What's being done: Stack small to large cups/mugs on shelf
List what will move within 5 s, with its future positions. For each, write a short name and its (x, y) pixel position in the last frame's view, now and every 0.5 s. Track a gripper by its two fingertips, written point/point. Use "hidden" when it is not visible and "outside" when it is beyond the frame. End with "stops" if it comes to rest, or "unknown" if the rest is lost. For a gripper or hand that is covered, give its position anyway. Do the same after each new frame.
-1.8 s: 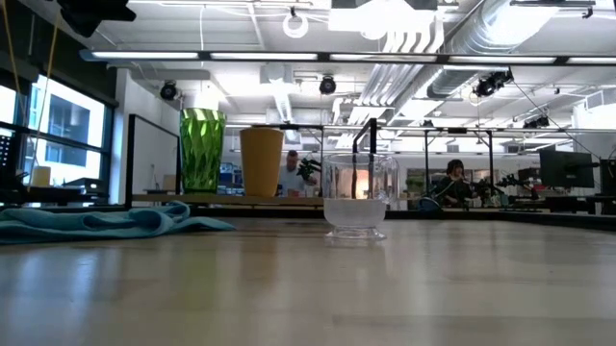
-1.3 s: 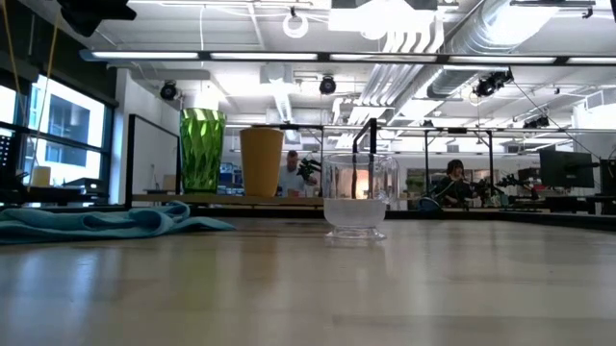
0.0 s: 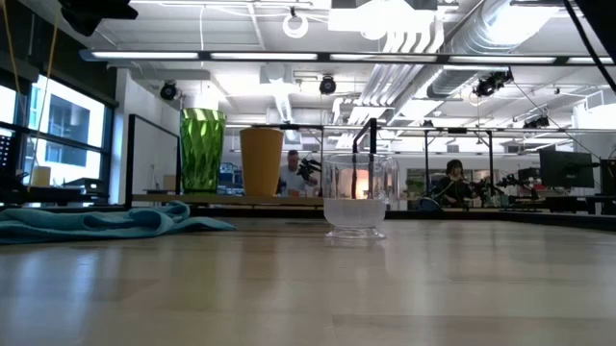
robot's left gripper: (136, 15)/(129, 2) (135, 15)/(129, 3) (134, 15)/(126, 2) (136, 13)/(130, 0) outside outside outside stops
robot's right gripper: outside outside outside outside outside outside outside outside (402, 39)/(403, 56) (426, 74)/(430, 91) (415, 130)/(422, 145)

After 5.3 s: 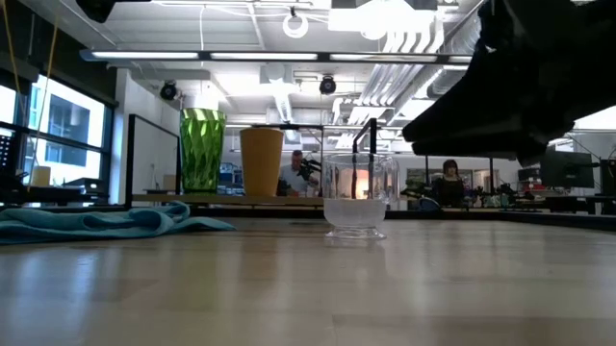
clear glass mug: (358, 196) (358, 196) (358, 196) (358, 196) (358, 196) (349, 189) (337, 180) (316, 166) (306, 159) (307, 154) (314, 158)
robot's left gripper: outside outside (152, 0)/outside (152, 0)/outside (152, 0)/outside (152, 0)/outside (152, 1)/outside (150, 7)/outside (148, 12)/(141, 1) (145, 15)/(138, 4) (144, 19)/(136, 8)
robot's right gripper: (390, 153)/(400, 163) (383, 166)/(397, 168) (378, 172)/(393, 174) (371, 179)/(387, 180) (370, 179)/(382, 180) (368, 174)/(368, 174) (357, 165)/(358, 165) (332, 154)/(333, 154) (313, 136)/(314, 136) (318, 139)/(319, 139) (323, 144)/(324, 144)

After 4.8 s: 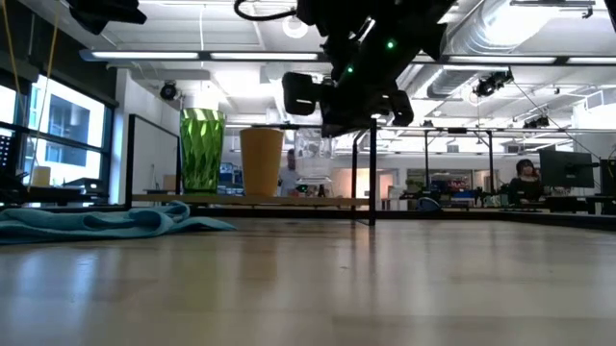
clear glass mug: (314, 156) (314, 161) (313, 166) (312, 171) stops
robot's right gripper: (321, 142)/(322, 142) (326, 147)/(327, 147) (320, 155)/(320, 155) (317, 159)/(317, 159) (319, 160)/(319, 160) (320, 161)/(320, 161) (319, 160)/(320, 160) (317, 160)/(321, 161) (315, 161)/(319, 162) stops

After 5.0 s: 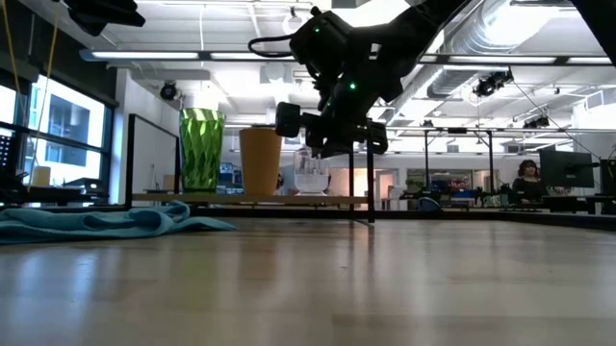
robot's left gripper: (142, 22)/(135, 11) (142, 22)/(134, 11) (142, 22)/(134, 10) (142, 21)/(135, 9) (150, 12)/outside outside outside outside outside outside outside
robot's right gripper: (311, 161)/(315, 161) (310, 157)/(319, 158) (308, 150)/(320, 152) (306, 109)/(319, 111) (318, 18)/(328, 17) outside outside outside outside outside outside

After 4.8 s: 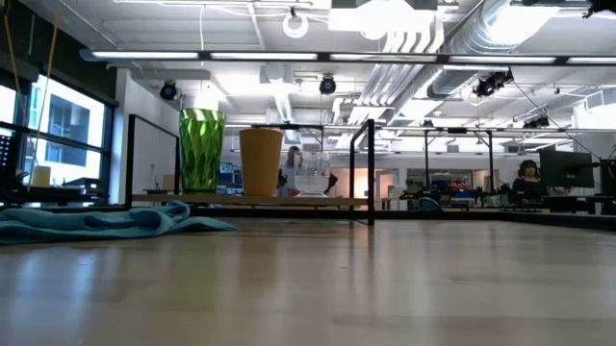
robot's left gripper: outside outside outside outside outside (129, 7)/outside outside outside outside outside outside
robot's right gripper: outside outside outside (470, 43)/(464, 50) (461, 76)/(456, 82) (461, 88)/(456, 94) (459, 74)/(455, 78) (460, 72)/(455, 76) (461, 66)/(456, 71) stops

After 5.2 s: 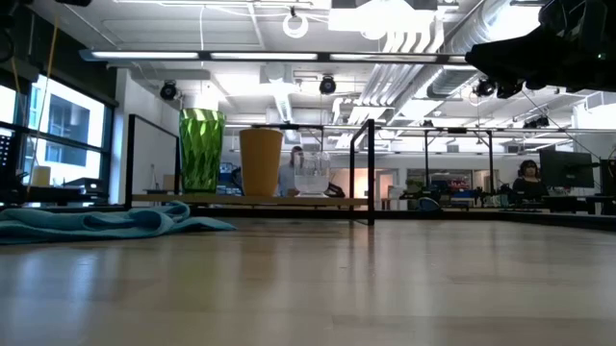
robot's left gripper: outside outside outside (133, 31)/(115, 24) (142, 32)/(129, 28) (147, 44)/(136, 40) (149, 64)/(138, 61) (153, 69)/(143, 63) (156, 80)/(147, 72) stops
robot's right gripper: (461, 63)/(457, 68) (460, 73)/(456, 77) (460, 75)/(455, 79) (460, 79)/(455, 82) (460, 78)/(455, 82) (460, 79)/(455, 83) (460, 87)/(455, 91) (459, 101)/(455, 106) (465, 130)/(460, 134) (471, 136)/(465, 141) (476, 98)/(467, 102)

